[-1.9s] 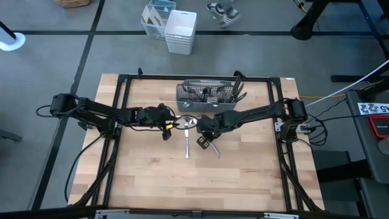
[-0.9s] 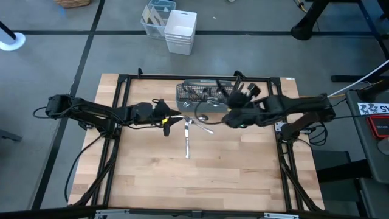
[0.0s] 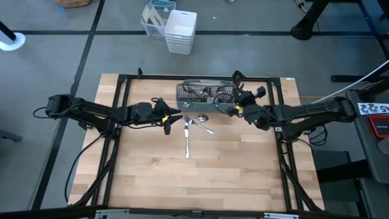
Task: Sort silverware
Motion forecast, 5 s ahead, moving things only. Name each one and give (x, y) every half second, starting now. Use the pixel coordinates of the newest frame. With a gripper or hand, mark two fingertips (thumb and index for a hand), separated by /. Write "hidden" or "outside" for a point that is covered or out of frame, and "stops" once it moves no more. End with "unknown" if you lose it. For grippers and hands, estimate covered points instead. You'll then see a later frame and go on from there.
robot's left gripper: (181, 112)/(183, 116) (181, 112)/(183, 116) (181, 112)/(183, 116) (181, 112)/(183, 116) (181, 113)/(183, 117) (182, 120)/(183, 123) (185, 128)/(187, 129) (198, 129)/(199, 134) (197, 127)/(197, 132) (196, 119)/(196, 124) (196, 121)/(196, 126)
robot's right gripper: (236, 89)/(238, 88) (228, 88)/(229, 87) (227, 95)/(228, 94) (227, 98)/(230, 96) (225, 97)/(230, 92) (224, 103)/(229, 97) (224, 117)/(226, 110) (227, 132)/(228, 125) (229, 142)/(228, 135) stops

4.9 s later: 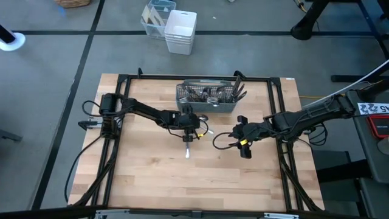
silver fork: (199, 125) (199, 125) (197, 124) (193, 123) hidden hidden (179, 91) (182, 93) (185, 97) stops
robot's left gripper: (196, 122)/(196, 126) (195, 122)/(196, 126) (196, 126)/(196, 127) (196, 125)/(196, 125) (189, 108)/(189, 108) (180, 85)/(180, 85) (182, 86)/(182, 86) (188, 91)/(188, 91) (194, 93)/(194, 93) (195, 93)/(195, 94) (198, 97)/(196, 101)

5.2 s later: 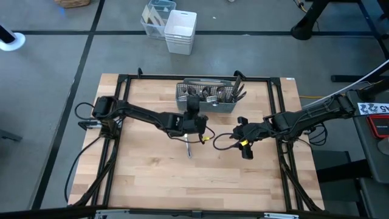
silver spoon: (194, 117) (194, 117) hidden hidden hidden hidden hidden hidden hidden (221, 82) (221, 86)
robot's left gripper: (199, 103)/(199, 107) (200, 125)/(201, 130) (196, 119)/(197, 123) (195, 114)/(196, 118) (196, 116)/(197, 120) (197, 121)/(197, 121) (203, 120)/(203, 120) (220, 114)/(220, 114) (228, 93)/(228, 93) (223, 76)/(223, 76) (226, 86)/(226, 86)
robot's right gripper: (231, 147)/(230, 138) (232, 148)/(231, 140) (232, 148)/(231, 140) (232, 148)/(231, 140) (232, 149)/(231, 141) (232, 149)/(231, 141) (231, 143)/(230, 134) (238, 137)/(239, 128) (242, 137)/(242, 129) stops

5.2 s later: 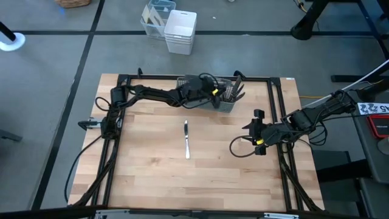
robot's left gripper: (226, 89)/(226, 89) (225, 91)/(225, 92) (223, 89)/(225, 93) (217, 89)/(218, 92) (198, 107)/(199, 111) (174, 124)/(174, 128) (166, 136)/(166, 140) (164, 142)/(163, 145) stops
robot's right gripper: (243, 138)/(243, 129) (243, 138)/(243, 129) (243, 138)/(243, 129) (242, 138)/(243, 130) (214, 144)/(217, 135) (193, 133)/(199, 130) (184, 140)/(190, 138) (184, 143)/(190, 141) (185, 142)/(192, 141) (187, 141)/(192, 140) (189, 142)/(191, 142)

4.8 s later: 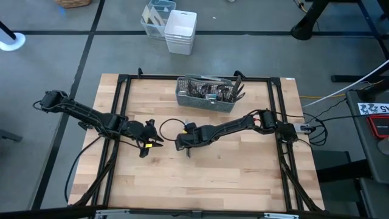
silver knife: (188, 139) (198, 138) (201, 138) (204, 138) (206, 138) (206, 139) (205, 139) (204, 139) (202, 139) (194, 139) (185, 140)
robot's left gripper: (164, 142)/(163, 146) (164, 142)/(163, 146) (163, 142)/(163, 146) (163, 142)/(163, 146) (163, 142)/(163, 146) (163, 142)/(163, 146) (163, 142)/(163, 146) (159, 143)/(158, 147) (153, 141)/(152, 145) (150, 135)/(149, 140) (144, 131)/(142, 135)
robot's right gripper: (187, 141)/(190, 140) (199, 142)/(200, 142) (207, 140)/(208, 140) (207, 141)/(208, 141) (205, 143)/(210, 141) (205, 142)/(210, 140) (206, 143)/(207, 142) (205, 143)/(207, 143) (205, 143)/(206, 142) (196, 141)/(198, 140) (187, 140)/(188, 139)

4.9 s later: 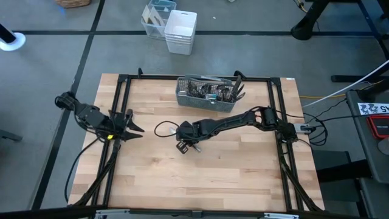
silver knife: (185, 140) (185, 140) (185, 140) (185, 140) (185, 140) (186, 139) (188, 137) (191, 137) (194, 136) stops
human hand: outside outside outside outside outside (58, 47)/(65, 50) (24, 119)/(30, 114) outside outside outside outside
robot's right gripper: (187, 140)/(188, 139) (180, 141)/(181, 140) (180, 142)/(184, 138) (184, 142)/(188, 137) (185, 142)/(188, 136) (187, 138)/(191, 133) (189, 137)/(193, 132) (196, 136)/(200, 131) (196, 138)/(201, 133) (197, 139)/(201, 136) (197, 138)/(197, 138)

